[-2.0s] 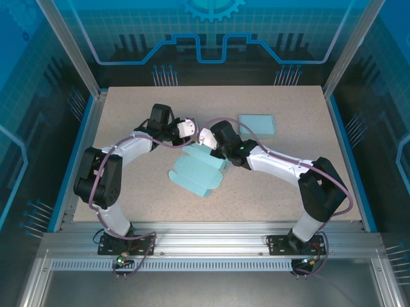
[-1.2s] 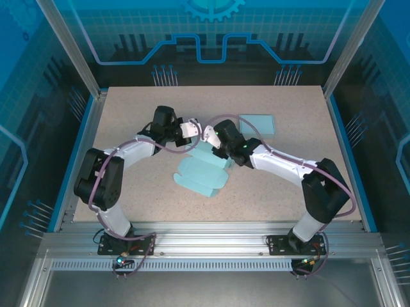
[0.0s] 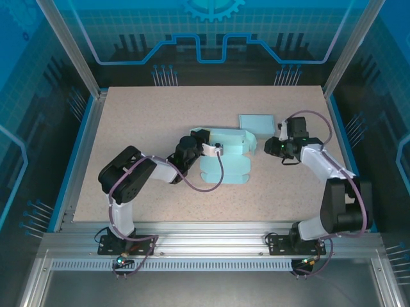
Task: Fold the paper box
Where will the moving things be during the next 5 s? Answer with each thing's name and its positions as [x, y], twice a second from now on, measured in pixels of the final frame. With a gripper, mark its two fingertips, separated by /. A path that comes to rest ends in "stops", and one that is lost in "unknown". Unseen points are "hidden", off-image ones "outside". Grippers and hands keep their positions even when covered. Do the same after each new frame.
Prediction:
light blue foldable paper box: [225, 154] [224, 151] [224, 149] [224, 148] [225, 148] [225, 149] [227, 151] [229, 154] [232, 164] [235, 169] [236, 172]
robot's left gripper: [209, 131]/[209, 132] [208, 129]/[208, 130] [208, 130]/[208, 130] [207, 130]/[207, 130] [207, 131]/[207, 131] [207, 131]/[207, 131] [208, 130]/[209, 135] [188, 108]/[209, 124] [180, 130]/[202, 135] [183, 149]/[205, 150] [187, 152]/[208, 154]
robot's right gripper: [267, 148]/[273, 149] [252, 144]/[258, 144] [245, 145]/[253, 145] [239, 141]/[250, 140] [236, 140]/[248, 138] [237, 139]/[246, 137] [241, 133]/[244, 133] [243, 136]/[245, 135] [250, 144]/[251, 144] [254, 155]/[255, 155] [253, 153]/[255, 153]

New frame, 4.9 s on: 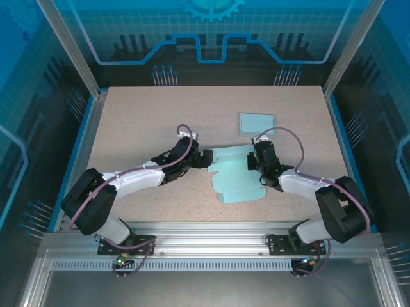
robot's left gripper: [187, 152]/[208, 154] [194, 155]/[215, 158] [197, 155]/[218, 158] [182, 171]/[201, 166] [202, 176]/[220, 171] [203, 167]/[222, 165] [204, 156]/[223, 154] [211, 158]/[228, 156] [219, 153]/[232, 154] [220, 156]/[233, 158] [198, 148]/[215, 155]

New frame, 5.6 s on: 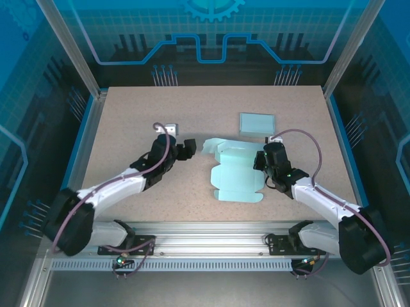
light blue foldable paper box: [238, 169] [237, 171] [238, 172] [237, 171] [236, 170] [233, 167] [228, 162] [217, 162] [216, 168] [216, 172] [219, 184]
robot's left gripper: [173, 141]/[191, 141] [194, 140]/[209, 143] [205, 155]/[218, 159] [212, 155]/[222, 161] [221, 149]/[227, 153] [219, 142]/[221, 143] [213, 135]/[215, 136] [197, 137]/[206, 137] [198, 145]/[206, 146] [191, 147]/[213, 150] [169, 144]/[192, 142]
robot's right gripper: [260, 154]/[262, 154] [258, 154]/[259, 155] [257, 154]/[259, 155] [257, 154]/[259, 155] [258, 154]/[259, 154] [256, 155]/[257, 155] [250, 151]/[251, 151] [237, 150]/[239, 150] [237, 153]/[238, 153] [235, 153]/[237, 153] [231, 166]/[232, 166]

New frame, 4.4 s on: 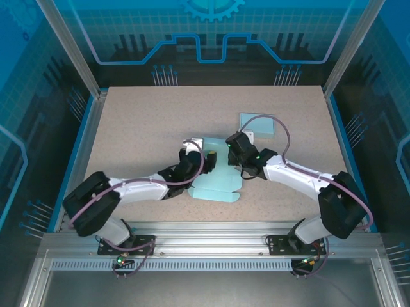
light blue foldable paper box: [216, 169] [218, 185] [226, 178] [225, 173] [224, 168] [224, 163] [224, 163] [224, 163] [235, 164] [248, 166] [252, 165]
robot's left gripper: [192, 150]/[211, 153] [174, 144]/[197, 144] [165, 147]/[187, 144] [165, 144]/[188, 141] [162, 143]/[185, 141] [157, 149]/[180, 145] [162, 142]/[183, 142] [168, 152]/[186, 154] [187, 163]/[204, 167] [212, 177]/[229, 182] [219, 150]/[233, 158]
robot's right gripper: [237, 153]/[238, 153] [231, 163]/[232, 163] [233, 161]/[234, 160] [236, 156]/[237, 155] [226, 153]/[233, 145] [217, 142]/[233, 128] [244, 135]/[271, 127] [266, 143]/[293, 145] [269, 142]/[295, 147] [272, 142]/[298, 149] [272, 143]/[298, 150]

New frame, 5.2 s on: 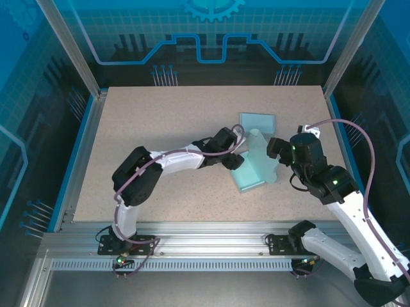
light blue foldable paper box: [254, 165] [254, 165] [243, 151] [231, 148] [218, 147] [214, 147] [214, 147] [214, 146] [213, 145] [212, 140] [211, 130]
robot's left gripper: [227, 149]/[239, 160] [228, 155]/[235, 162] [218, 154]/[221, 156] [192, 162]/[197, 162] [188, 157]/[202, 156] [173, 132]/[190, 135] [184, 133]/[197, 139] [186, 128]/[198, 134] [192, 130]/[196, 132] [198, 131]/[198, 131] [194, 121]/[194, 121]
robot's right gripper: [275, 142]/[301, 150] [276, 142]/[301, 150] [274, 142]/[300, 150] [266, 145]/[292, 149] [245, 151]/[269, 150] [240, 148]/[257, 146] [237, 145]/[253, 142] [234, 141]/[247, 139] [234, 141]/[240, 139] [233, 139]/[235, 138] [228, 123]/[231, 122]

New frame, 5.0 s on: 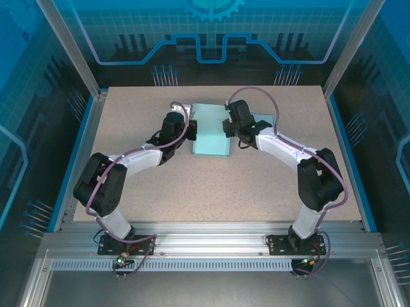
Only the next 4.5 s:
light blue foldable paper box: [211, 130] [212, 134] [212, 139] [210, 144] [209, 146] stops
robot's left gripper: [194, 122]/[195, 122] [194, 130]/[194, 130] [195, 134]/[197, 134] [194, 146]/[195, 146] [194, 150]/[196, 150] [186, 155]/[194, 154] [170, 155]/[188, 152] [157, 136]/[179, 132] [176, 130]/[198, 128] [178, 145]/[198, 142]
robot's right gripper: [229, 124]/[231, 124] [225, 123]/[229, 123] [226, 132]/[229, 131] [225, 138]/[227, 138] [227, 146]/[229, 145] [227, 152]/[229, 151] [224, 151]/[235, 148] [229, 128]/[254, 124] [223, 129]/[246, 125] [227, 141]/[248, 139]

